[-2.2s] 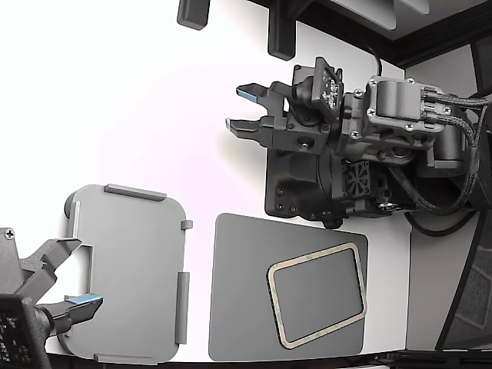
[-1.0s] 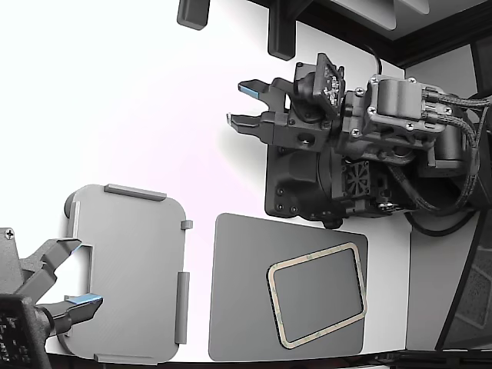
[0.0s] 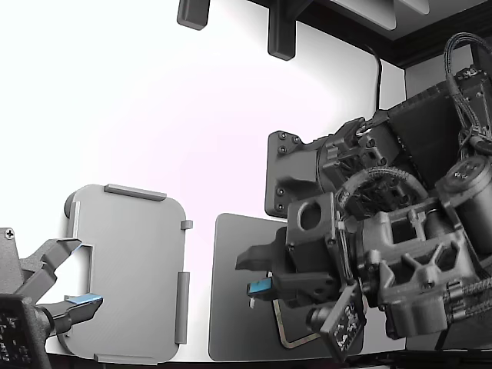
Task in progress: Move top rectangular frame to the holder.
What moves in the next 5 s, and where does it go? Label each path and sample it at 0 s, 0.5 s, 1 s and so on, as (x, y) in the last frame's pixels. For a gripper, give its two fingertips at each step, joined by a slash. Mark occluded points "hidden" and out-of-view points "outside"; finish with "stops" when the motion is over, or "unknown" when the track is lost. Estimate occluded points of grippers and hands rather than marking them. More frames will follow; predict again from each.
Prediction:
tan rectangular frame: (318, 293) (318, 293) (318, 293) (318, 293) (318, 293) (318, 293) (318, 293) (316, 290) (312, 306) (300, 341) (257, 328)
right gripper: (235, 267)/(248, 292) (258, 340)/(277, 357) (273, 341)/(290, 354) (277, 338)/(294, 349) (273, 331)/(291, 341) (273, 327)/(289, 337) (274, 326)/(286, 334) (275, 326)/(284, 332) (274, 337)/(281, 342) (250, 341)/(256, 347) (221, 295)/(225, 301)

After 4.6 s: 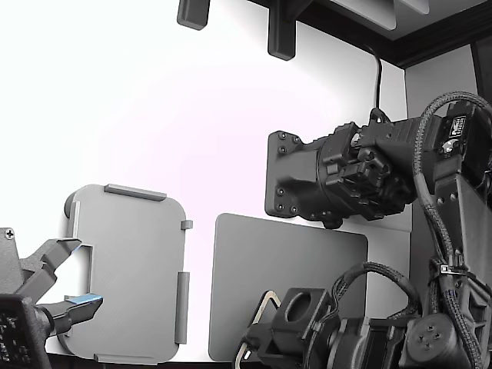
tan rectangular frame: (297, 347) (247, 324) (197, 300) (160, 289) (138, 282) (136, 279) (134, 276) (133, 274) stops
right gripper: (244, 341)/(250, 347) (215, 283)/(218, 289) (185, 226)/(187, 231) (146, 210)/(146, 216) (122, 200)/(121, 205) (120, 198)/(119, 204) (118, 196)/(117, 202) (116, 195)/(115, 202) (116, 193)/(114, 202) (115, 191)/(113, 202) (125, 170)/(121, 186)

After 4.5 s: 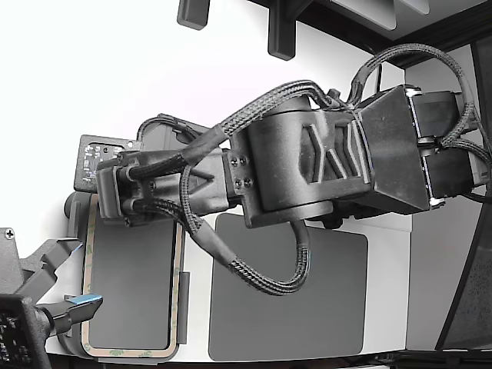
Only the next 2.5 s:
right gripper: (115, 191)/(113, 202) (125, 170)/(121, 186) (136, 148)/(129, 170) (146, 127)/(138, 154) (189, 112)/(181, 143) (233, 98)/(225, 133)

